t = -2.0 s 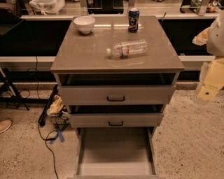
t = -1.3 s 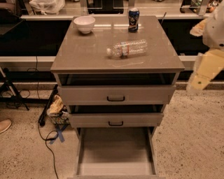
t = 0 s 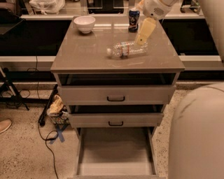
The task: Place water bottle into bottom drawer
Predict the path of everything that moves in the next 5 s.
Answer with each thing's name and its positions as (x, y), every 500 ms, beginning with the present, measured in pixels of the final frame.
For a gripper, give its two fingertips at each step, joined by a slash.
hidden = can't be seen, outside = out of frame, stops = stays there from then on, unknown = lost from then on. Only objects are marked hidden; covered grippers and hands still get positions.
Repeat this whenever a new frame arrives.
clear plastic water bottle: (128, 49) (128, 49) (128, 49) (128, 49) (128, 49) (128, 49) (127, 49) (126, 48) (129, 46) (136, 51) (139, 65)
robot gripper with yellow fingers: (138, 46)/(136, 8) (132, 46)/(131, 10) (130, 48)/(130, 15) (135, 54)/(135, 22) (136, 59)/(136, 28) (134, 60)/(135, 34) (133, 57)/(135, 42) (133, 55)/(134, 43) (137, 54)/(138, 42) (145, 61)/(145, 47) (148, 74)/(148, 60)

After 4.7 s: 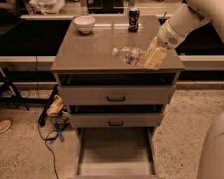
clear plastic water bottle: (138, 58) (139, 68) (140, 90) (139, 113) (137, 119) (137, 132) (135, 137) (133, 139) (132, 143) (132, 147) (130, 152)
robot gripper with yellow fingers: (147, 68)/(147, 53) (148, 78)/(149, 64) (148, 99)/(148, 86) (145, 123)/(146, 110) (143, 128)/(144, 116) (142, 141)/(142, 130) (138, 146)/(139, 137) (135, 148)/(137, 139) (134, 151)/(135, 143) (133, 154)/(134, 147) (131, 157)/(132, 150)

